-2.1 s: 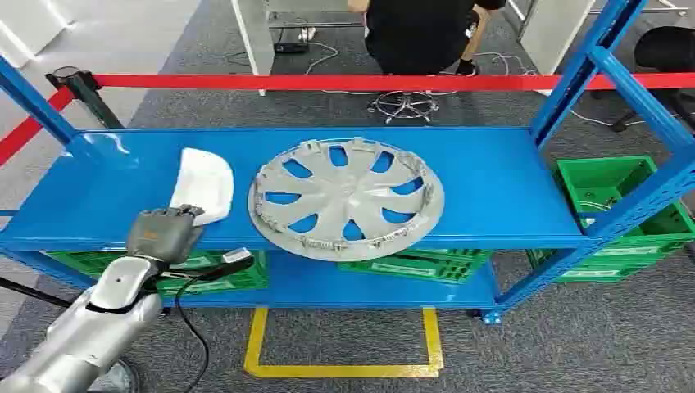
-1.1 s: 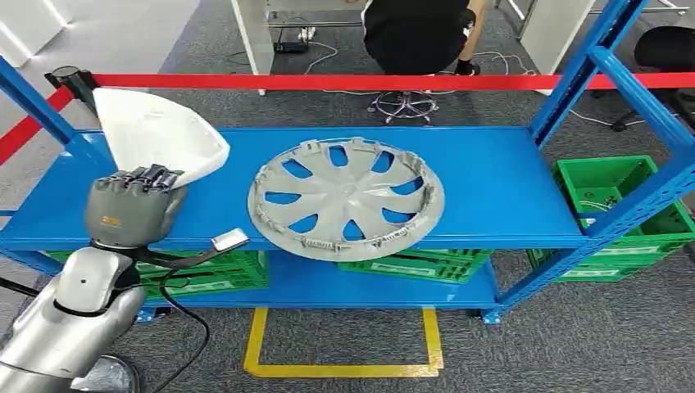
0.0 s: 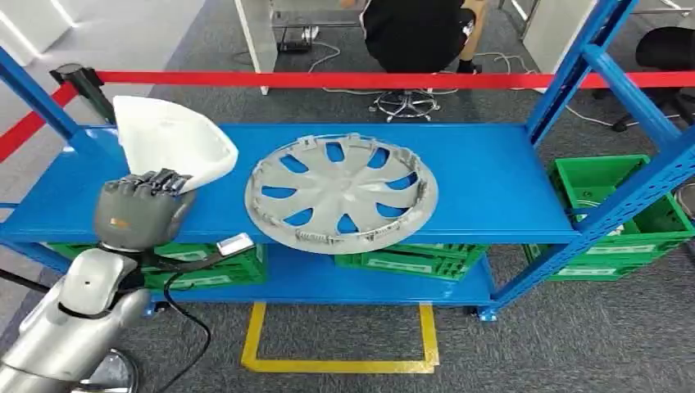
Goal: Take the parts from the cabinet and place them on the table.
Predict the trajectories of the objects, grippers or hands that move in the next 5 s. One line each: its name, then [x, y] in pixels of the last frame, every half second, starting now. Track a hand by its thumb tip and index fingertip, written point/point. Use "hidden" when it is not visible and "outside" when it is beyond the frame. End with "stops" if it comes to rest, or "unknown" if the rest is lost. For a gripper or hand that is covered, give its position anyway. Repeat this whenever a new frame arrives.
white curved plastic cover: [172, 143] [161, 148] [116, 163] [52, 179] [41, 179] [30, 178] [21, 178] [17, 178] [15, 179] [12, 181] [10, 183]
left robot hand: [190, 187]/[189, 176] [180, 189]/[178, 178] [138, 198]/[130, 186] [83, 214]/[71, 201] [69, 213]/[57, 199] [56, 212]/[42, 198] [46, 211]/[30, 197] [43, 210]/[26, 196] [40, 211]/[24, 196] stops

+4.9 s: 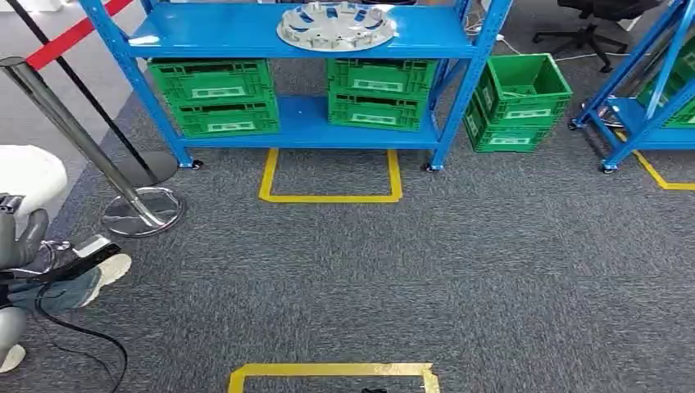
white curved plastic cover: [11, 182] [7, 185] [3, 189] [1, 190] [0, 190] [0, 190] [0, 191] [0, 192] [0, 193] hidden hidden
left robot hand: [40, 213]/[22, 196] [34, 216]/[14, 201] [28, 218]/[7, 204] [17, 220]/[1, 207] [15, 220]/[0, 207] [15, 220]/[0, 208] [13, 221]/[0, 209] [8, 224]/[0, 212] [4, 224]/[0, 213] outside outside
standing person's hand: outside outside outside outside outside outside outside outside [113, 149]/[104, 153] [169, 139]/[161, 144] [239, 127]/[231, 132]

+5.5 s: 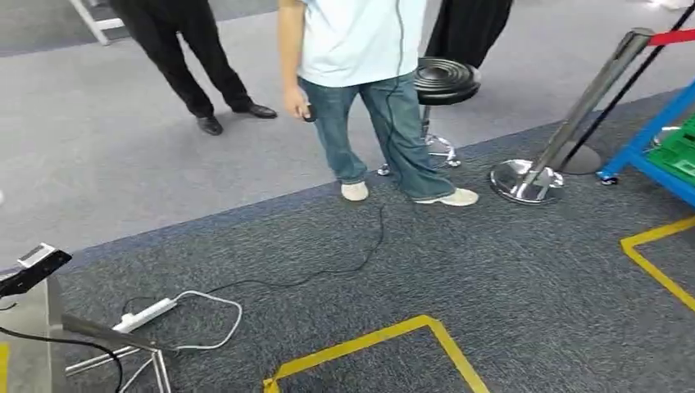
white curved plastic cover: hidden hidden hidden hidden hidden hidden hidden hidden [2, 223] [3, 239] hidden
standing person's hand: [308, 115]/[302, 120] [381, 120]/[374, 124] [455, 125]/[446, 128] [528, 138]/[518, 139] [601, 161]/[590, 161] [660, 180]/[648, 179] outside outside outside outside outside

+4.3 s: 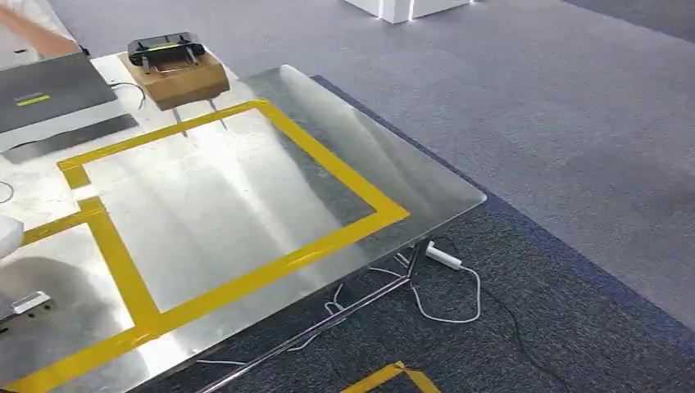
white curved plastic cover: [3, 239] hidden hidden [2, 274] [10, 278] [21, 282] [46, 299] [77, 321] [94, 322] [111, 324] [124, 318]
left robot hand: outside outside outside outside outside [11, 323]/[0, 311] [27, 335]/[2, 325] [41, 350]/[5, 340] outside outside outside

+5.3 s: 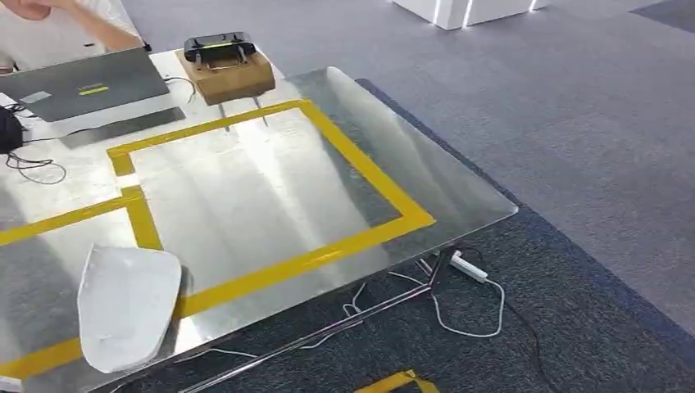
white curved plastic cover: [128, 307] [164, 290] [185, 271] [239, 254] [292, 246] [333, 242] [400, 253] [456, 268] [508, 284] [541, 304] [603, 348]
seated person's hand: outside [21, 75]/[8, 78] [86, 66]/[73, 68] [175, 45]/[164, 47] [276, 37]/[265, 39] [353, 33]/[342, 34] [453, 40]/[442, 41] [551, 56]/[539, 55] [630, 68]/[617, 66] outside outside

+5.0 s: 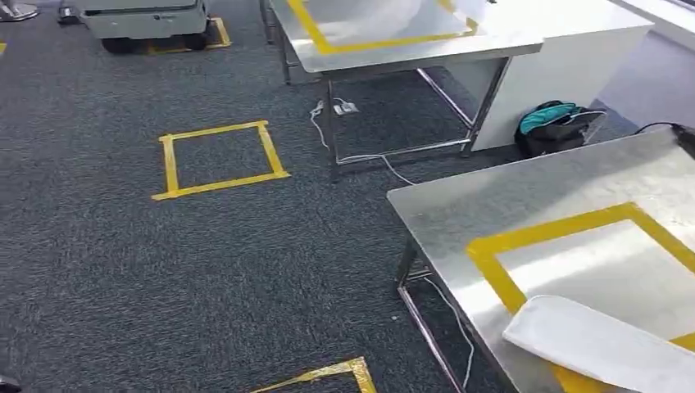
white curved plastic cover: [603, 348] [617, 370] [654, 386] hidden hidden hidden hidden hidden hidden hidden hidden

